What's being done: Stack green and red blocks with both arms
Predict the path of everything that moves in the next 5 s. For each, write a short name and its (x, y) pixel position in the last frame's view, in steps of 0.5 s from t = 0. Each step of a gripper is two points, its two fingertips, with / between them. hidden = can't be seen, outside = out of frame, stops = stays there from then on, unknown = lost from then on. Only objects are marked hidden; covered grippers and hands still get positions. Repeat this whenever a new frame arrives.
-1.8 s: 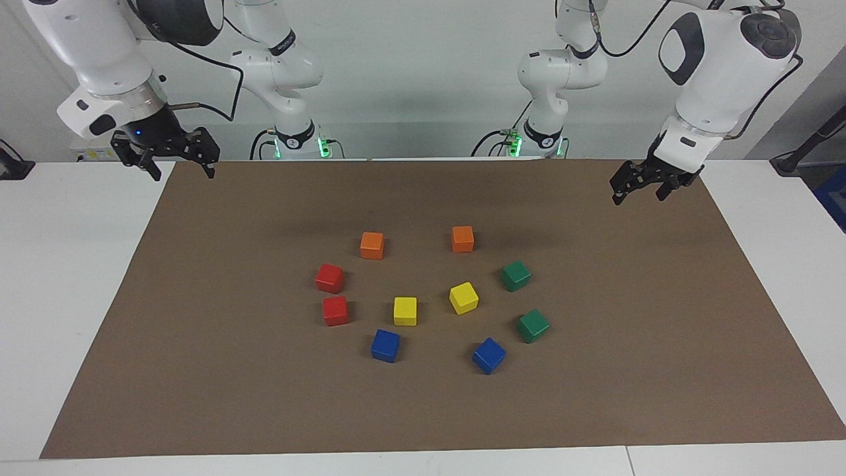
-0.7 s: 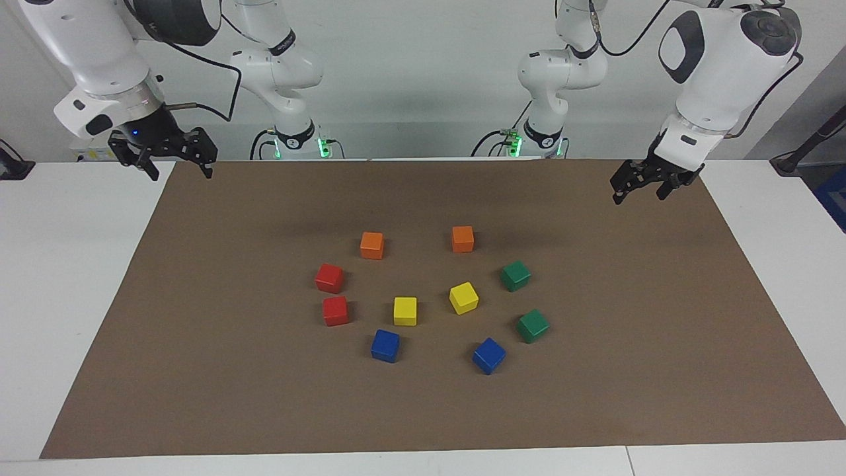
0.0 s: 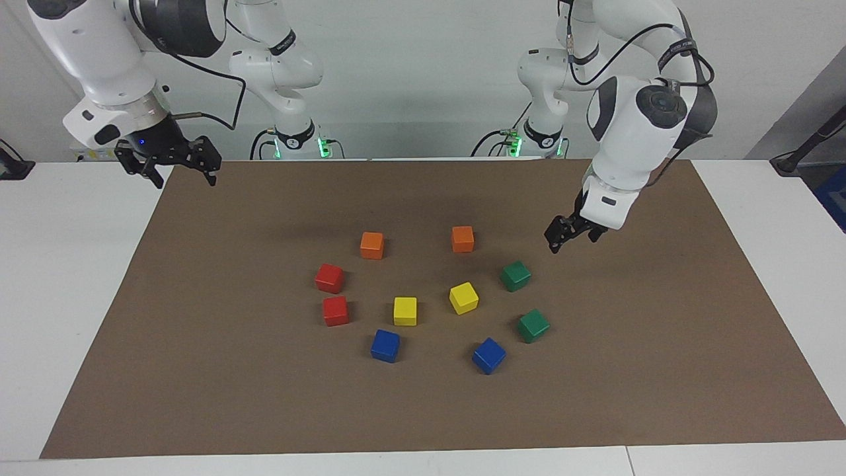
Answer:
green cube: (516, 275) (516, 275) (516, 275) (516, 275) (516, 275) (516, 275) (547, 267) (606, 272) (632, 284) (631, 292) (627, 292)
robot's left gripper: (557, 248)/(593, 238) (525, 278)/(555, 262) (508, 285)/(537, 269) (502, 285)/(530, 270) (501, 286)/(529, 271) (502, 286)/(526, 273) (534, 272)/(553, 266) (608, 269)/(629, 267) (620, 289)/(641, 288) stops
robot's right gripper: (162, 184)/(211, 182) (198, 222)/(242, 221) (257, 252)/(299, 253) (298, 270)/(337, 272) (299, 280)/(337, 282) (300, 279)/(337, 281) (303, 278)/(340, 281) (309, 276)/(345, 278) (310, 276)/(346, 278) (311, 278)/(346, 280) (319, 281)/(339, 282)

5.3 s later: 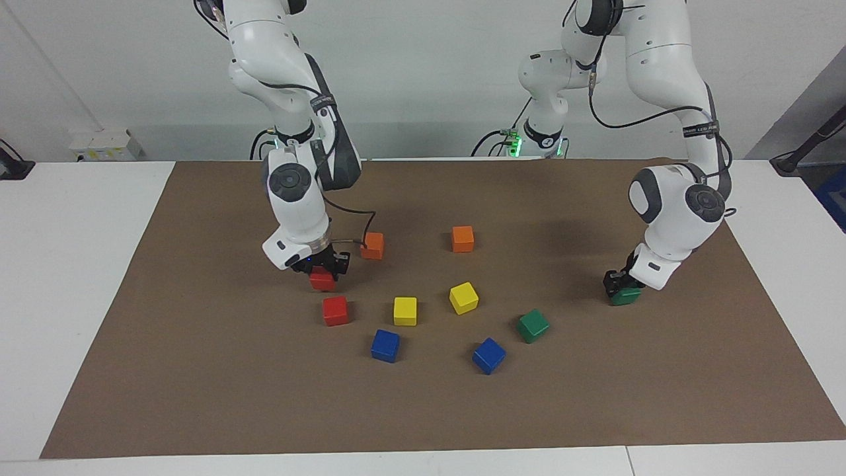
red cube: (322, 278) (271, 277) (229, 278) stops
green cube: (533, 325) (533, 325) (533, 325) (533, 325) (533, 325) (533, 325) (533, 325) (533, 327) (536, 322) (570, 304) (637, 279)
robot's left gripper: (612, 295)/(631, 291) (610, 294)/(630, 291) (614, 296)/(648, 291) (578, 318)/(612, 305) (537, 334)/(567, 315) (525, 340)/(553, 320) (525, 341)/(553, 322) (522, 337)/(549, 318) (523, 335)/(544, 321) (556, 315)/(573, 303) (631, 281)/(652, 275)
robot's right gripper: (313, 278)/(334, 279) (243, 280)/(266, 280) (221, 277)/(243, 276) (223, 282)/(245, 280) (223, 284)/(245, 282) (222, 286)/(244, 284) (217, 286)/(248, 283) (211, 286)/(249, 283) (217, 281)/(260, 278) (257, 287)/(302, 282) (276, 304)/(321, 298)

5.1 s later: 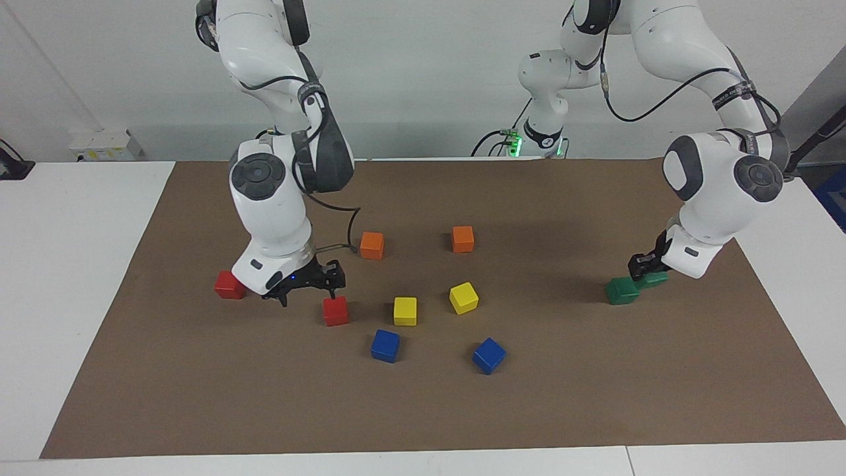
red cube: (336, 311) (336, 311) (336, 311) (336, 311) (336, 311) (336, 311) (336, 312) (289, 297) (217, 273) (213, 267) (210, 270)
green cube: (652, 274) (645, 276) (641, 280) (639, 281) (637, 282) stops
robot's left gripper: (637, 277)/(658, 272) (632, 279)/(652, 276) (629, 281)/(649, 279) (625, 284)/(645, 281) (625, 283)/(645, 282) (625, 283)/(645, 281) (624, 283)/(644, 281) (620, 282)/(655, 279) (632, 264)/(668, 260) (644, 211)/(682, 209) (638, 207)/(677, 205)
robot's right gripper: (287, 303)/(331, 296) (304, 309)/(346, 303) (309, 311)/(349, 305) (311, 310)/(349, 304) (323, 308)/(361, 302) (320, 310)/(357, 305) (327, 312)/(348, 309) (276, 309)/(300, 308) (209, 270)/(233, 271) (208, 264)/(231, 265) (202, 268)/(224, 269)

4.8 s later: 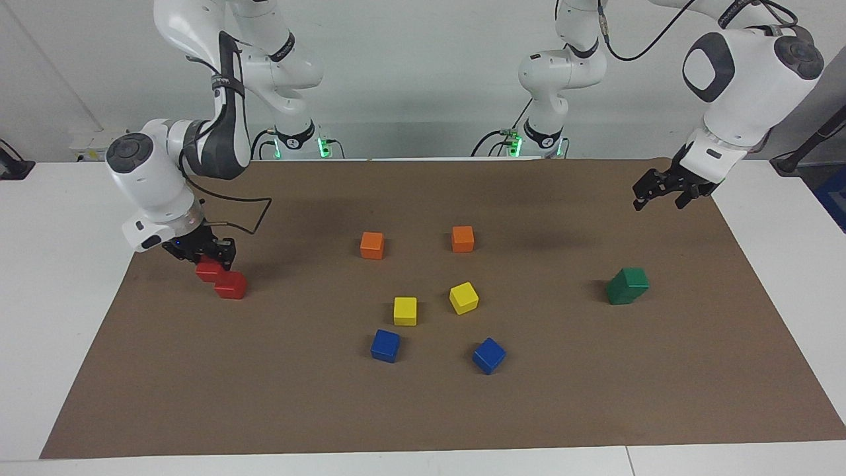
robot's right gripper: (204, 267)/(226, 268) (203, 272)/(225, 274) (207, 273)/(229, 274) (211, 273)/(233, 274) (212, 274)/(234, 275) (213, 274)/(235, 275) (212, 274)/(236, 275) (208, 272)/(246, 274) (203, 275)/(242, 277) (186, 265)/(229, 266) (175, 211)/(222, 210)

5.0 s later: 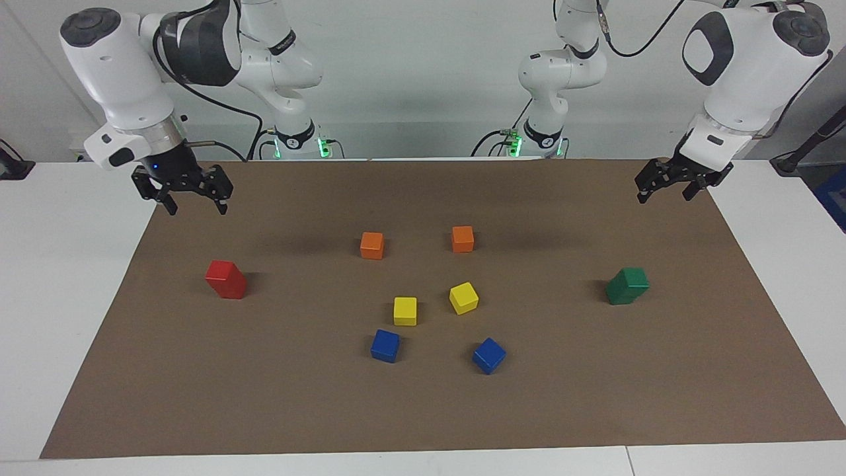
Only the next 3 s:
robot's right gripper: (176, 213)/(222, 213) (165, 198)/(214, 197) (158, 197)/(207, 196) (152, 193)/(202, 192) (158, 194)/(208, 192) (149, 193)/(199, 192) (147, 193)/(196, 192)

